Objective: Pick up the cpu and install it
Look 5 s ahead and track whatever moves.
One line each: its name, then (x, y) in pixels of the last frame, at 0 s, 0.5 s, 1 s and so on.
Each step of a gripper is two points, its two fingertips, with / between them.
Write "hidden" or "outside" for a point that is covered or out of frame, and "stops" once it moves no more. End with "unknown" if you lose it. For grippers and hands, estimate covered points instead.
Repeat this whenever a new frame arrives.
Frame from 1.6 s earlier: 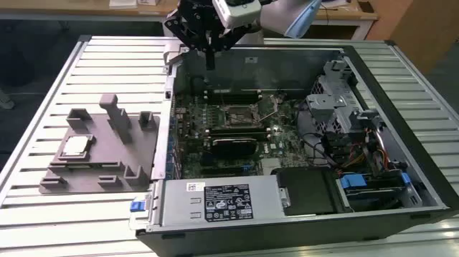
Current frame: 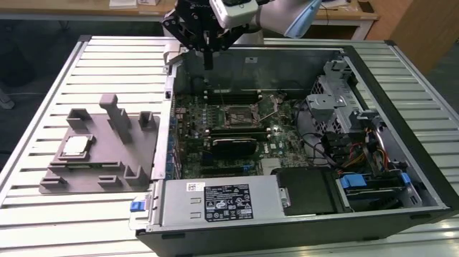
gripper: (211, 74)/(210, 74) (207, 74)/(207, 74) (203, 74)/(203, 74) (199, 74)/(198, 74) (195, 74)/(194, 74) (190, 74)/(190, 74) (186, 74)/(186, 74) (182, 74)/(182, 74) (178, 74)/(177, 74) (174, 74)/(174, 74) (172, 74)/(172, 74)

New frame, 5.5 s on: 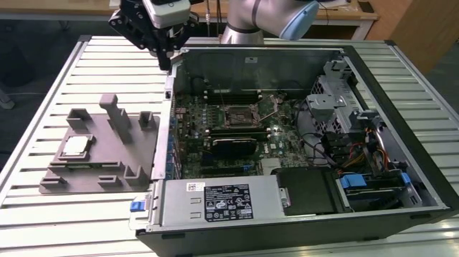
gripper: (169, 74)/(169, 74) (167, 74)/(167, 74) (165, 74)/(164, 74) (162, 74)/(162, 74) (159, 74)/(158, 74) (155, 74)/(155, 74) (152, 74)/(152, 74) (149, 74)/(149, 74) (146, 74)/(146, 74) (143, 74)/(143, 74) (139, 74)/(139, 74)

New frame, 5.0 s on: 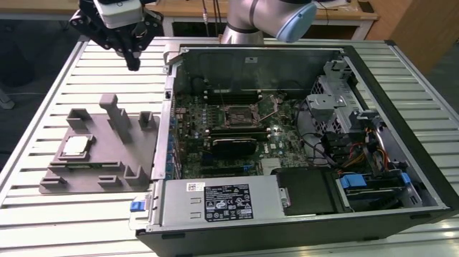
gripper: (139, 74)/(139, 74) (136, 74)/(136, 74) (133, 74)/(132, 74) (130, 74)/(129, 74) (127, 75)/(126, 75) (124, 75)/(124, 75) (121, 75)/(121, 75) (119, 76)/(118, 76) (116, 76)/(116, 76) (114, 76)/(113, 76) (111, 77)/(111, 77)

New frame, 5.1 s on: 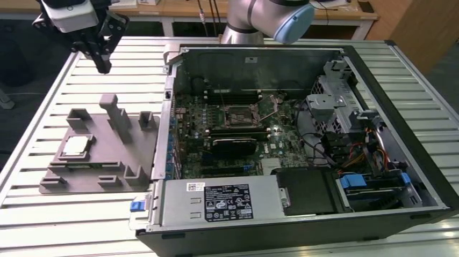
gripper: (111, 77)/(110, 77) (108, 77)/(108, 77) (105, 77)/(105, 77) (103, 78)/(103, 78) (101, 78)/(101, 78) (99, 79)/(98, 79) (97, 79)/(96, 79) (95, 80)/(94, 80) (92, 82)/(92, 82) (90, 83)/(89, 83) (87, 85)/(87, 85)

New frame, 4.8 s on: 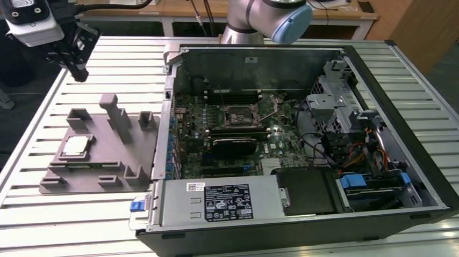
gripper: (88, 84)/(88, 84) (86, 86)/(85, 86) (83, 87)/(83, 87) (81, 88)/(80, 88) (79, 89)/(78, 89) (77, 90)/(76, 90) (74, 92)/(74, 92) (72, 94)/(72, 94) (72, 97)/(72, 97) (73, 100)/(73, 100) (74, 105)/(74, 105)

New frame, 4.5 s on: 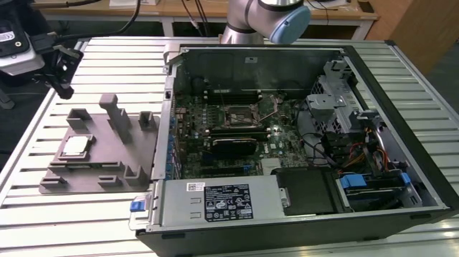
gripper: (73, 100)/(73, 100) (74, 105)/(74, 105) (75, 109)/(74, 109) (75, 112)/(75, 112) (75, 112)/(75, 112) (75, 112)/(75, 112) (76, 113)/(76, 113) (77, 116)/(77, 116) (75, 119)/(75, 119) (74, 122)/(73, 122) (73, 125)/(72, 125)

